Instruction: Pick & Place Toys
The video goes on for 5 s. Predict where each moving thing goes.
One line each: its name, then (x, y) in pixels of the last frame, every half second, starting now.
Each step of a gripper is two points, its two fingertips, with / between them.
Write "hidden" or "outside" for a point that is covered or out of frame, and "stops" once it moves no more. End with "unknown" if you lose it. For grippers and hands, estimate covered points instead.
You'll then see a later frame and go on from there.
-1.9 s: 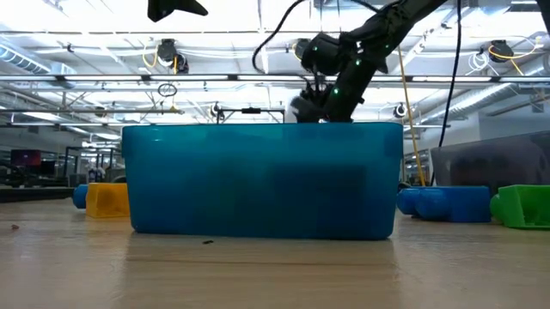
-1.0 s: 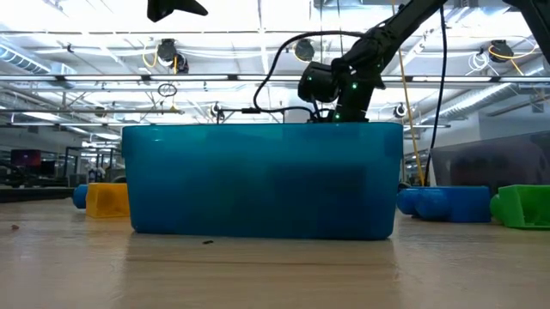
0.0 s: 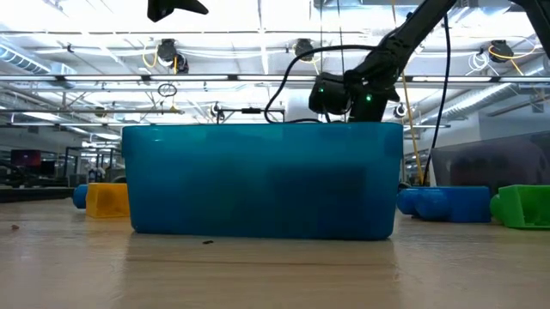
flat white toy block: hidden hidden hidden (304, 55) (305, 56) (307, 59) (303, 50) (265, 18) hidden hidden hidden
robot's left gripper: (209, 13)/outside (208, 13)/outside (209, 12)/outside (246, 25)/(254, 3) (285, 62)/(297, 27) (296, 62)/(303, 41) (294, 54)/(298, 43) (265, 15)/(267, 5) outside outside outside
robot's right gripper: (323, 196)/(354, 199) (327, 197)/(350, 199) (312, 144)/(331, 154) (301, 50)/(312, 69) (304, 52)/(315, 68) (308, 58)/(318, 73) (308, 54)/(317, 69) (322, 18)/(330, 45) (327, 19)/(335, 46) (328, 50)/(338, 79) (327, 55)/(338, 85)

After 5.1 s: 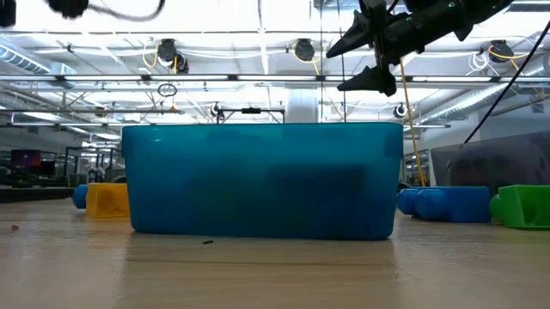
robot's left gripper: outside outside outside outside outside outside (75, 40)/(71, 2) (216, 87)/(223, 72) (219, 156)/(236, 147) (216, 188)/(240, 181) (215, 193)/(240, 188)
robot's right gripper: (328, 55)/(338, 86) (329, 59)/(340, 88) (331, 64)/(342, 92) (331, 64)/(342, 92) (332, 65)/(343, 93) (332, 65)/(343, 93) (322, 35)/(330, 68) (318, 14)/(323, 52) (311, 31)/(319, 67) stops

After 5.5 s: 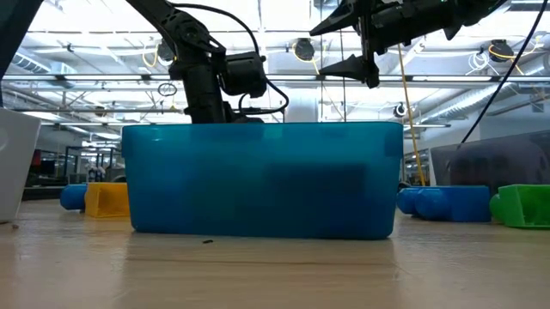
red toy block: hidden hidden hidden (256, 89) (282, 13) (289, 3) (291, 5) (294, 9) (297, 6) (299, 4) (291, 16)
robot's left gripper: (220, 192)/(235, 189) (225, 190)/(233, 188) (226, 181)/(233, 179) (256, 89)/(260, 82) outside outside outside (295, 5)/outside outside outside outside
robot's right gripper: (311, 35)/(320, 70) (311, 35)/(320, 70) (311, 35)/(320, 70) (308, 6)/(313, 45) outside/(310, 30) outside/(295, 26) outside/(294, 20) outside/(294, 21) outside/(293, 20) outside outside

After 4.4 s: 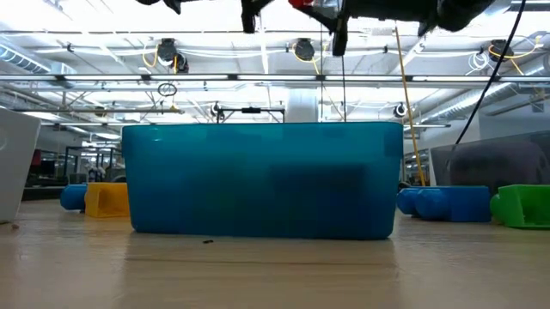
red toy block: (301, 2) (293, 14) (285, 26) (284, 77) (287, 123) hidden hidden hidden hidden hidden hidden
teal plastic bin: (262, 180) (262, 180) (262, 180) (262, 180) (264, 180) (268, 180) (272, 180) stops
robot's right gripper: outside/(295, 1) outside outside (309, 126)/(312, 145) (296, 143)/(302, 161) (248, 66)/(261, 113) outside/(189, 2) outside (324, 47)/(310, 47) (366, 126)/(338, 126) (401, 175)/(367, 175)

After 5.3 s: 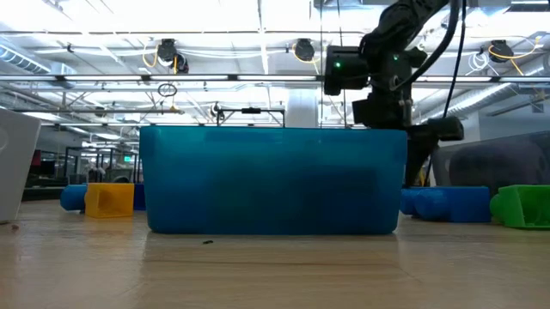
white studded toy block: hidden hidden hidden hidden (284, 37) (279, 78) (301, 106) hidden hidden hidden hidden
gray translucent bin: (495, 170) (513, 162) (528, 168) stops
robot's right gripper: (404, 188)/(371, 186) (392, 207)/(362, 203) (389, 206)/(368, 204) (340, 146)/(328, 145) (276, 34)/(273, 47) (269, 68)/(268, 84) (291, 106)/(289, 123) (313, 50)/(308, 81) (467, 22)/(456, 42) outside outside

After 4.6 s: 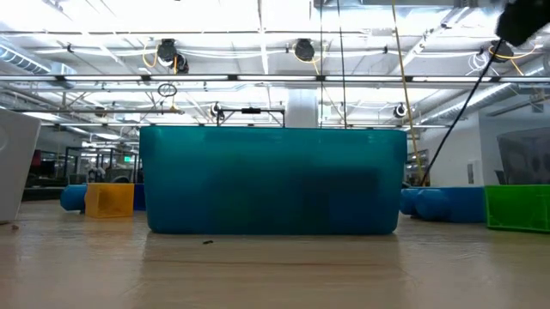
gray translucent bin: (528, 168) (528, 168) (513, 168) stops
robot's left gripper: outside outside outside outside outside (202, 26)/(204, 1) (197, 114)/(198, 104) (192, 168)/(187, 165) (195, 184)/(187, 181) (186, 188)/(182, 187) (185, 190)/(180, 189)
robot's right gripper: outside outside outside outside (422, 32)/(422, 32) (332, 43)/(332, 43) (315, 32)/(315, 36) (324, 40)/(321, 61) (325, 46)/(323, 68) (326, 51)/(324, 72) (326, 51)/(324, 72)

